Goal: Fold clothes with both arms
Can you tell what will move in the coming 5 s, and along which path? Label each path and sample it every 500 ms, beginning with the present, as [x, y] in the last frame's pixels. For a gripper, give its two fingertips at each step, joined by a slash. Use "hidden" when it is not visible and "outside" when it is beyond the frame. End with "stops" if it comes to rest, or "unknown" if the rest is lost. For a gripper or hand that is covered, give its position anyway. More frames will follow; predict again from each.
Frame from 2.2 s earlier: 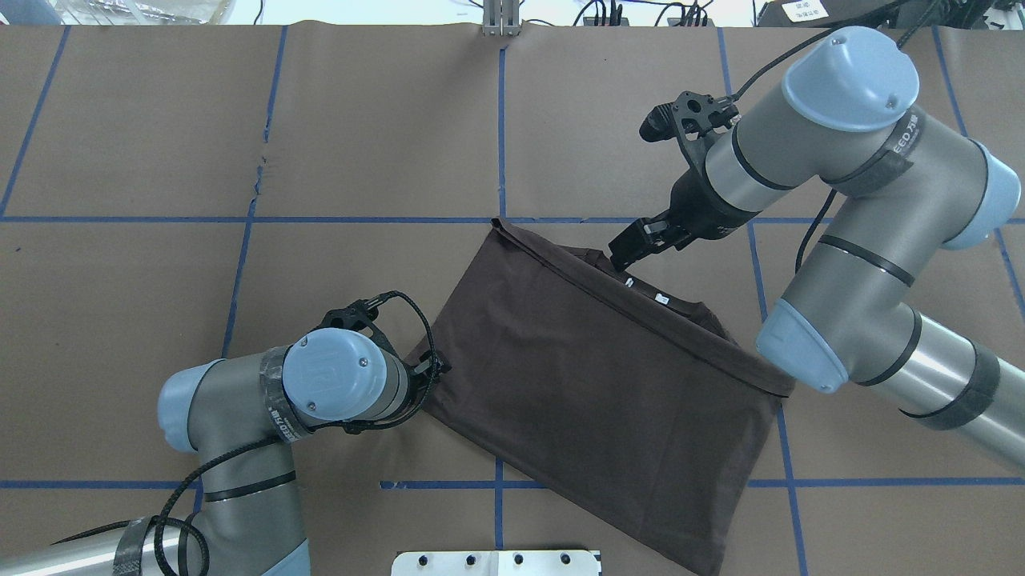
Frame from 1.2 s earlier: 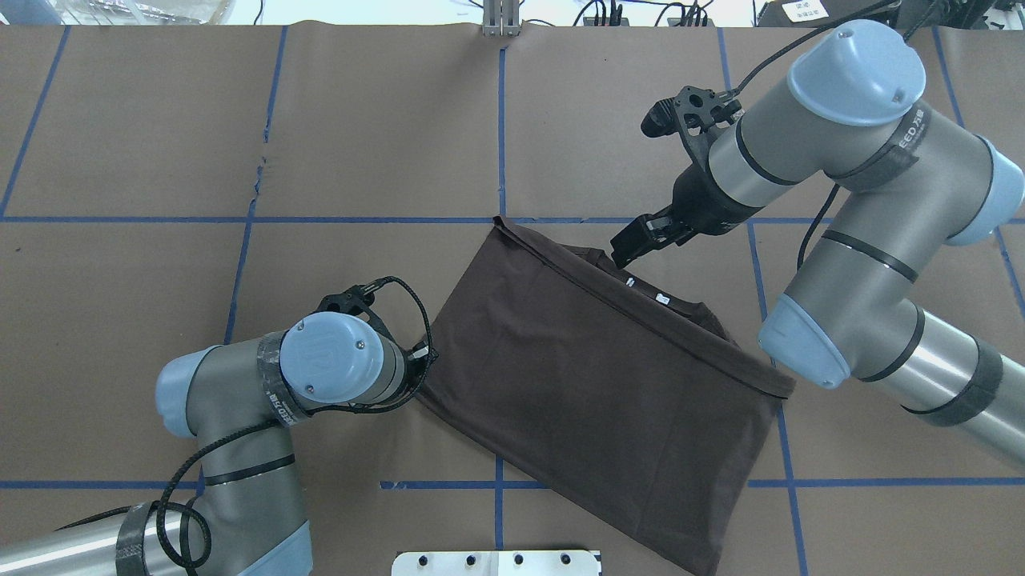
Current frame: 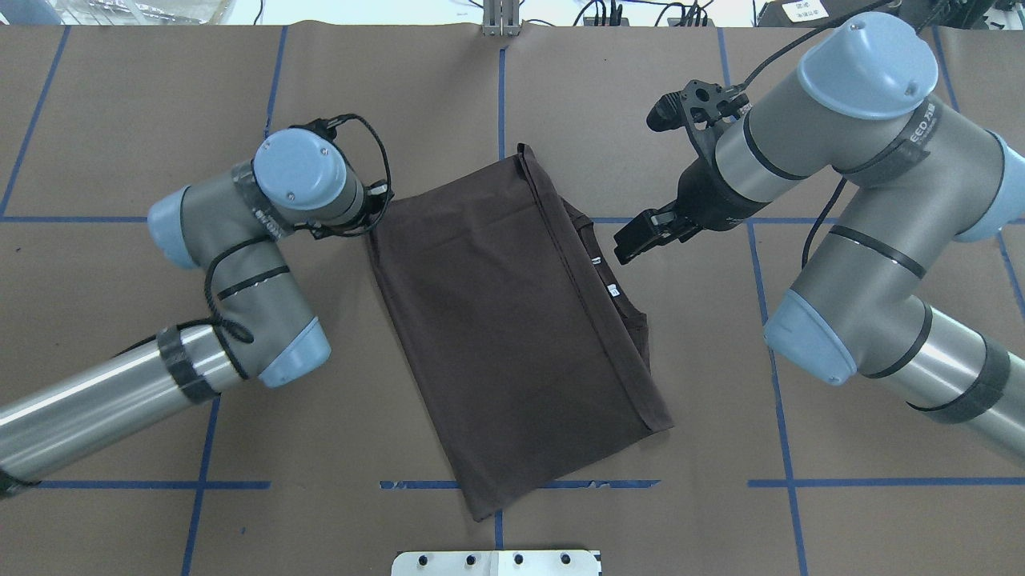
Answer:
dark brown T-shirt: [509, 325] [488, 279] stops
robot's left gripper: [379, 171]/[379, 171] [403, 129]/[404, 129] [382, 112]/[412, 102] [338, 122]/[394, 108] [310, 147]/[372, 132] [302, 155]/[365, 139] [302, 159]/[366, 144] stops
robot's right gripper: [623, 256]/[677, 236] [626, 257]/[681, 238] [627, 261]/[682, 243] [609, 279]/[665, 257] [556, 328]/[617, 313] [521, 370]/[580, 359] [535, 387]/[595, 377] [554, 394]/[614, 383] [560, 400]/[620, 389] stops

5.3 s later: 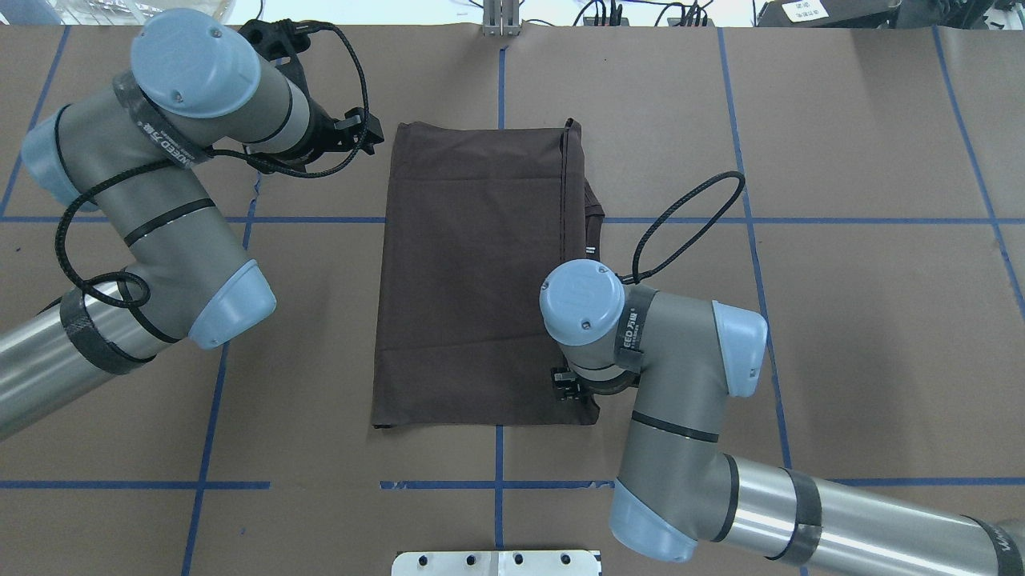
robot's left gripper: [306, 165]/[369, 148] [308, 168]/[371, 150] [308, 169]/[371, 151] [322, 264]/[377, 238] [358, 390]/[409, 354] [368, 433]/[417, 396] [362, 426]/[410, 390] [360, 426]/[407, 391] [363, 423]/[404, 391] [373, 416]/[395, 399] [370, 419]/[395, 400]
robot's right gripper: [586, 397]/[647, 387] [630, 389]/[692, 380] [616, 339]/[681, 332] [581, 306]/[648, 302] stops

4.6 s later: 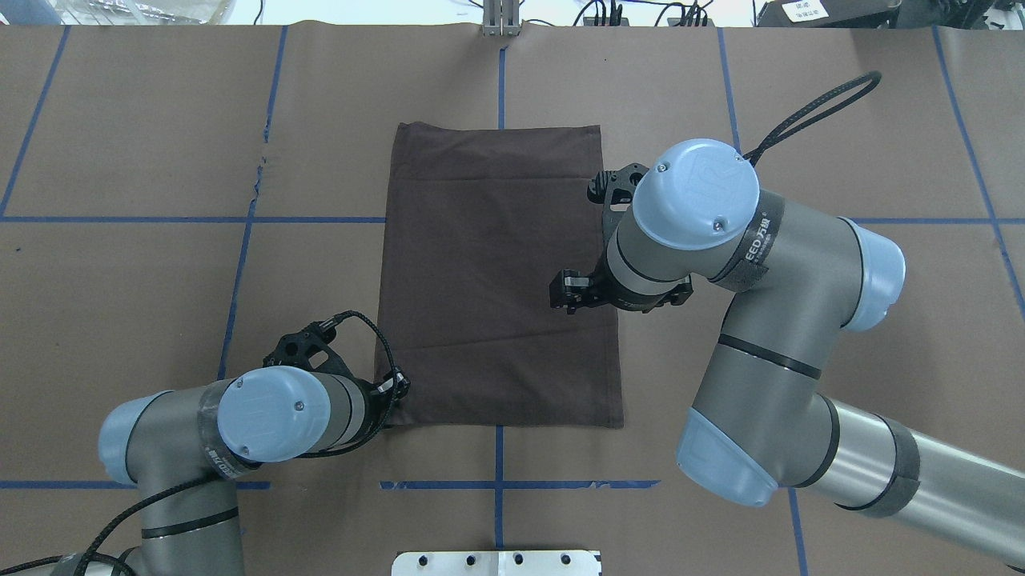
robot's right gripper: [573, 307]/[641, 306] [575, 308]/[642, 306] [575, 308]/[643, 306] [575, 307]/[643, 305] [576, 306]/[644, 306] [569, 340]/[634, 357] [561, 383]/[620, 411] [566, 387]/[622, 416] stops

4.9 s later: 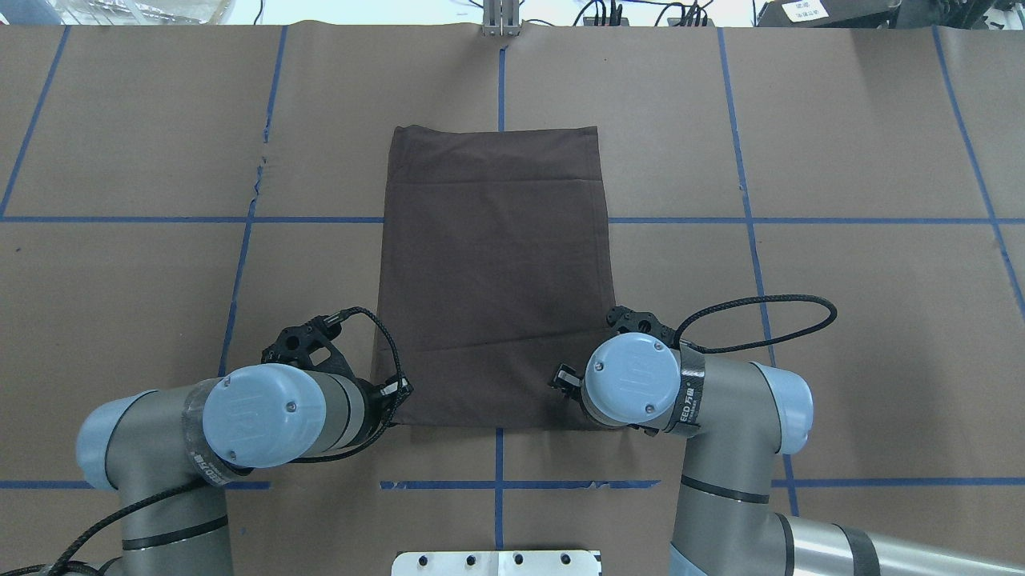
dark brown T-shirt: [497, 280] [497, 280] [497, 280] [498, 281] [496, 283] [486, 307] [476, 355] [477, 326] [478, 287] [485, 269] [485, 269]
robot's left gripper: [386, 409]/[387, 409] [386, 410]/[387, 409] [385, 410]/[386, 409] [385, 409]/[386, 409] [384, 409]/[385, 408] [375, 445]/[376, 444] [378, 492]/[380, 491] [376, 407]/[377, 406] [378, 251]/[379, 250] [331, 186]/[366, 171] [325, 184]/[377, 162]
robot's right gripper: [573, 390]/[629, 417] [574, 393]/[626, 419] [581, 399]/[613, 414] [589, 400]/[590, 401] [579, 386]/[581, 387] [583, 411]/[585, 412] [576, 453]/[578, 454] [566, 348]/[568, 349] [556, 232]/[558, 233] [567, 187]/[595, 200] [571, 158]/[621, 181]

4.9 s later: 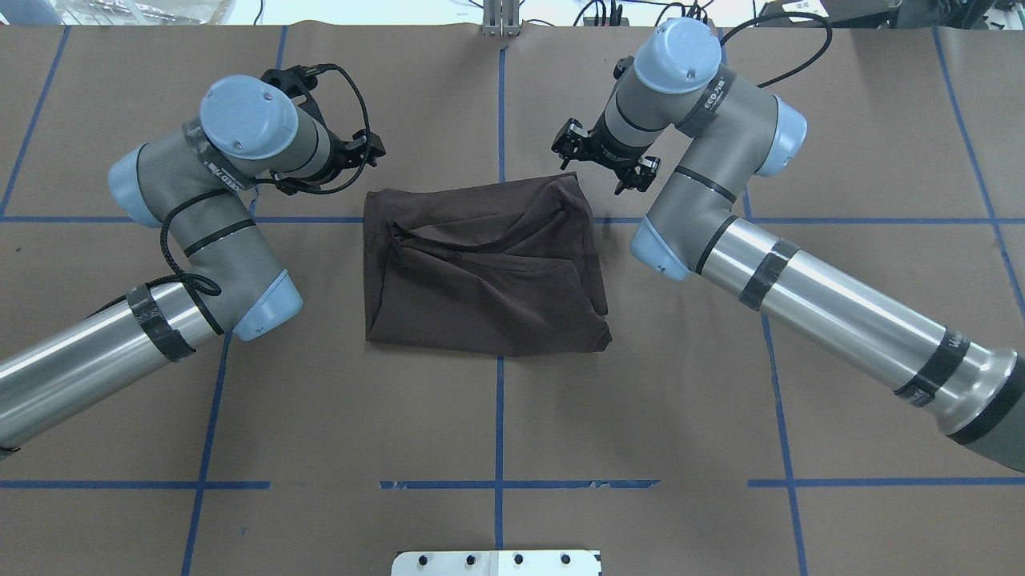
dark brown T-shirt: [485, 269] [485, 269] [485, 269] [485, 269] [482, 266] [462, 250] [443, 235] [437, 230] stops
robot's left gripper: [321, 183]/[373, 161] [357, 206]/[409, 182] [385, 238]/[424, 219] [397, 238]/[414, 230] [404, 234]/[405, 233] [362, 180]/[364, 179] [336, 148]/[368, 136] [319, 121]/[376, 105] [309, 113]/[367, 98] [282, 112]/[341, 98] [277, 113]/[336, 99]
robot's right gripper: [567, 165]/[616, 188] [602, 119]/[653, 141] [610, 111]/[662, 132] [610, 110]/[662, 131] [610, 110]/[662, 131] [612, 111]/[665, 132] [609, 111]/[662, 132] [545, 150]/[601, 164] [504, 200]/[558, 197] [487, 204]/[532, 193] [478, 217]/[517, 205]

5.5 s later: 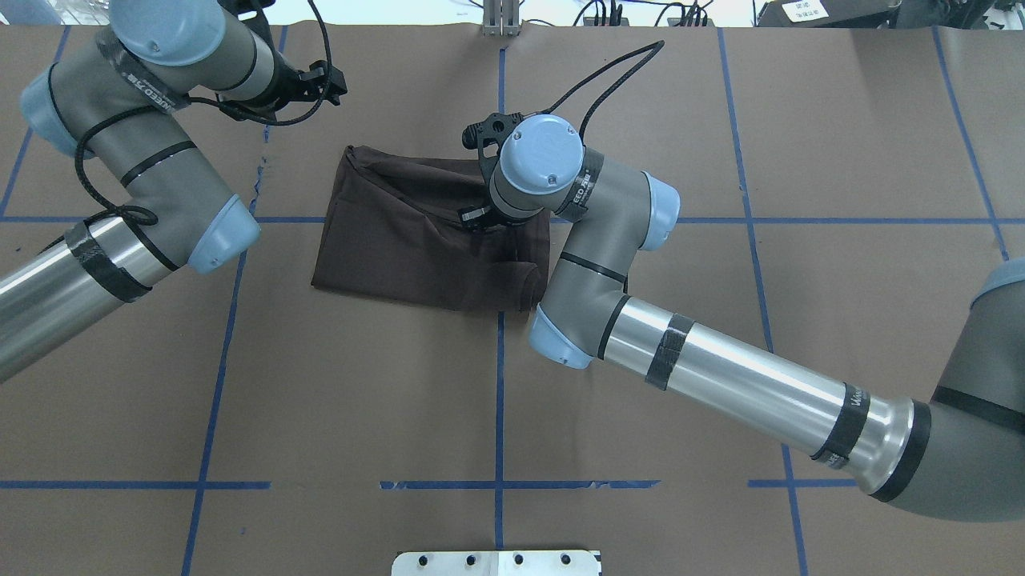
dark brown T-shirt: [436, 230] [436, 230] [438, 228] [443, 223] [450, 218] [460, 211] stops
robot's left gripper: [276, 114]/[335, 99] [279, 113]/[337, 99] [278, 113]/[336, 98] [278, 113]/[336, 98] [278, 111]/[336, 96] [277, 107]/[336, 92] [237, 106]/[299, 96] [65, 57]/[136, 68] outside outside outside
robot's right gripper: [482, 225]/[514, 215] [487, 232]/[512, 225] [498, 229]/[506, 226] [508, 199]/[509, 199] [531, 154]/[533, 154] [531, 143]/[566, 136] [665, 124]/[718, 117] [883, 131]/[938, 113] outside outside outside

